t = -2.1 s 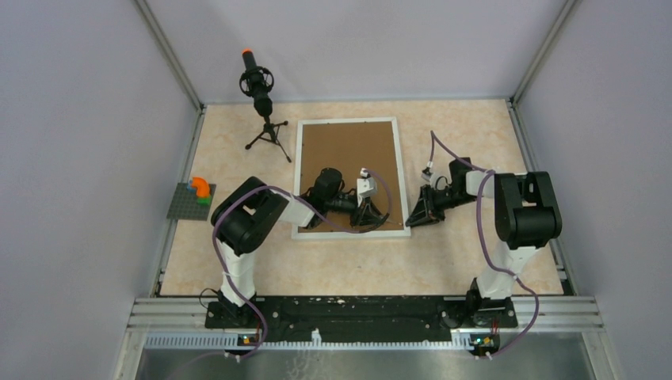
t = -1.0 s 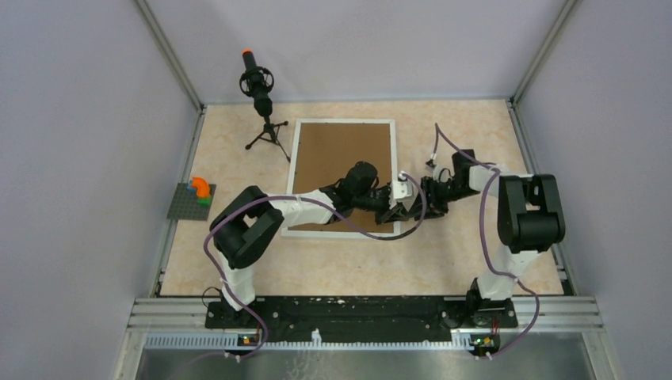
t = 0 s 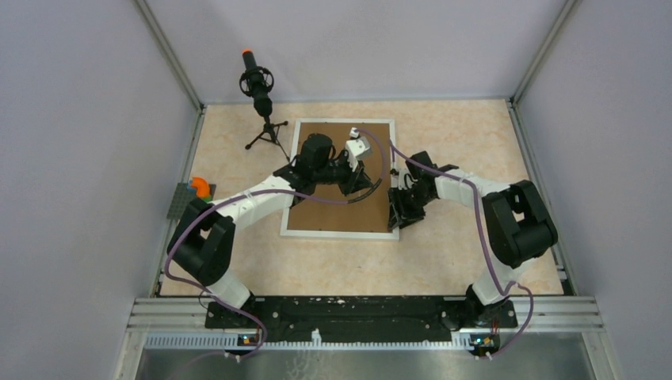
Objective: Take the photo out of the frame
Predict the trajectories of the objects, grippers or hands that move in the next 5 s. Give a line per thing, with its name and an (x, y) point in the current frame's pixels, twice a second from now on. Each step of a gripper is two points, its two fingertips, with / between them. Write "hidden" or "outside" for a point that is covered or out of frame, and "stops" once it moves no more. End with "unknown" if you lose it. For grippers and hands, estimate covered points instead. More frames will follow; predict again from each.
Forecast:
white picture frame with brown backing: (342, 175) (351, 180) (372, 182) (372, 159) (372, 155) (373, 158) (374, 186) (349, 207) stops
thin clear-handled screwdriver: (354, 193) (347, 191) (345, 191) (347, 191) (350, 185) (353, 183) (351, 183) (357, 176) (368, 164) (376, 156) (376, 159)
robot's left gripper: (371, 182)/(372, 184) (365, 177)/(366, 180) (363, 180)/(365, 183) (365, 179)/(367, 182) (367, 172)/(368, 175) (366, 171)/(367, 173) (367, 170)/(368, 173) (370, 166)/(372, 168) (381, 147)/(382, 148) (387, 144)/(388, 146) (369, 142)/(373, 151)
robot's right gripper: (390, 228)/(398, 227) (411, 222)/(412, 222) (449, 191)/(451, 189) (450, 166)/(470, 166) (426, 168)/(444, 174) (437, 177)/(438, 177) (438, 191)/(438, 191) (414, 201)/(427, 201) (396, 170)/(412, 150) (372, 169)/(374, 163) (385, 176)/(385, 176)

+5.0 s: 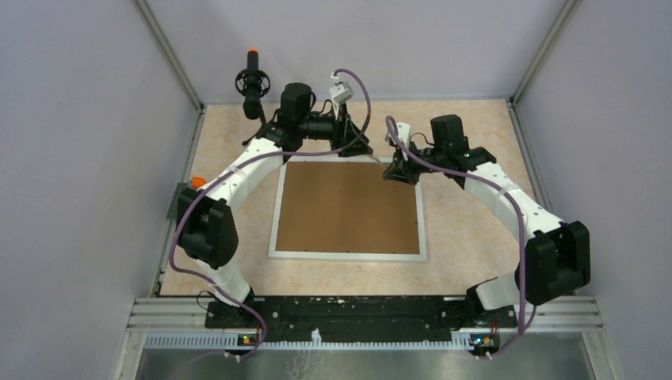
white picture frame with brown backing: (349, 207) (349, 207) (349, 207) (349, 207) (349, 207) (349, 207) (336, 212) (331, 214) stops
thin clear-handled screwdriver: (376, 158) (379, 171) (380, 175) (376, 182) (381, 176) (383, 178) stops
robot's left gripper: (370, 142)/(373, 151) (372, 164)/(376, 168) (379, 172)/(380, 172) (371, 178)/(371, 179) (378, 172)/(379, 174) (381, 176)/(382, 178) stops
robot's right gripper: (384, 175)/(384, 175) (389, 182)/(390, 182) (387, 182)/(387, 182) (407, 178)/(416, 168) (415, 179)/(424, 179) (415, 184)/(419, 185) (406, 187)/(407, 187) (401, 191)/(402, 190) (399, 195)/(402, 195) stops

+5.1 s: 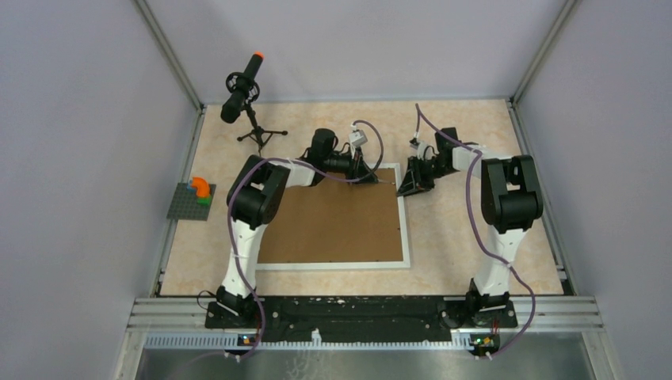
thin clear-handled screwdriver: (381, 182) (382, 181) (390, 179) (391, 191) (377, 173) (383, 162) (386, 159) (385, 157) (380, 163) (376, 177) (371, 179)
robot's left gripper: (378, 180)/(379, 182) (382, 181)/(382, 182) (386, 178)/(387, 180) (422, 200)/(422, 202) (394, 161)/(395, 163) (399, 148)/(400, 149) (388, 153)/(392, 155) (382, 161)/(387, 164) (384, 163)/(388, 164) (376, 172)/(377, 172) (368, 174)/(368, 176)
robot's right gripper: (397, 195)/(401, 196) (397, 195)/(401, 196) (398, 195)/(401, 196) (394, 194)/(397, 195) (408, 184)/(420, 183) (380, 177)/(386, 173) (390, 175)/(390, 175) (396, 174)/(396, 173) (391, 173)/(391, 172) (392, 179)/(400, 166) (398, 194)/(405, 190)

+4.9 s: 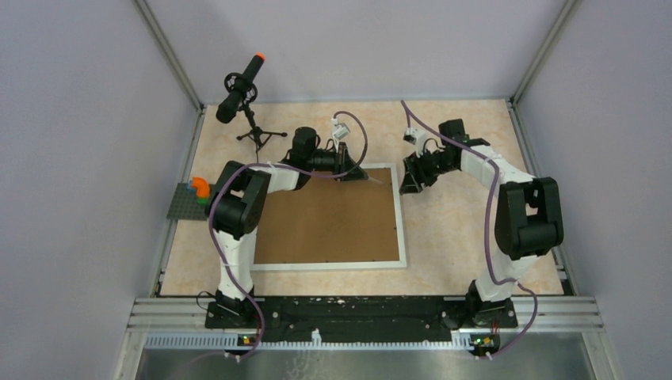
robot's left gripper: (367, 175)/(368, 176) (368, 175)/(368, 177) (370, 180)/(371, 183) (375, 182)/(375, 185) (380, 179)/(380, 182) (378, 160)/(381, 163) (376, 169)/(380, 168) (378, 172)/(381, 170) (374, 179)/(375, 178) (368, 185)/(369, 185) (370, 183)/(371, 183)
robot's right gripper: (400, 191)/(408, 184) (396, 193)/(402, 193) (396, 192)/(400, 193) (389, 180)/(393, 174) (385, 190)/(385, 189) (385, 181)/(385, 180) (385, 176)/(386, 176) (382, 175)/(382, 174) (384, 180)/(389, 168) (402, 185)/(409, 183) (399, 190)/(403, 190)

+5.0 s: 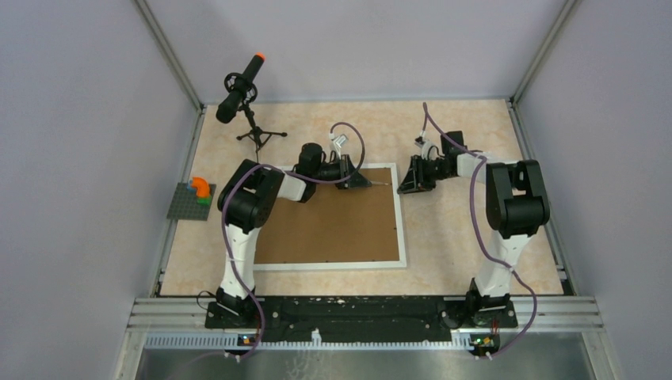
robot's left gripper: (370, 183)/(371, 183) (371, 182)/(372, 182) (372, 184)/(374, 184) (374, 184)/(376, 184) (373, 184)/(375, 184) (371, 184)/(373, 184) (374, 183)/(376, 183) (377, 182)/(378, 183) (381, 181)/(383, 183) (395, 178)/(397, 180) (386, 175)/(388, 176)

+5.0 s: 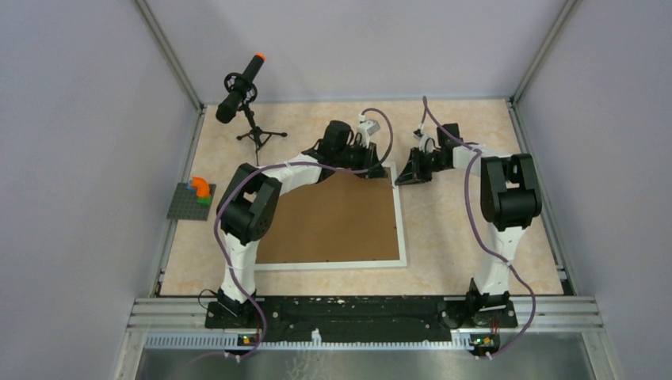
thin clear-handled screwdriver: (382, 176) (380, 178) (377, 178) (379, 174) (377, 184) (379, 194) (375, 188) (372, 183) stops
robot's left gripper: (387, 175)/(388, 176) (374, 176)/(376, 175) (374, 171)/(376, 170) (377, 169)/(379, 168) (371, 174)/(374, 177) (373, 188)/(374, 190) (373, 194)/(373, 194) (368, 177)/(369, 177) stops
robot's right gripper: (396, 184)/(397, 184) (396, 182)/(397, 183) (387, 179)/(393, 175) (379, 177)/(380, 177) (379, 190)/(379, 190) (381, 197)/(381, 197) (386, 193)/(388, 186) (402, 180)/(408, 179) (400, 184)/(404, 185) (396, 185)/(400, 185) (394, 185)/(397, 185)

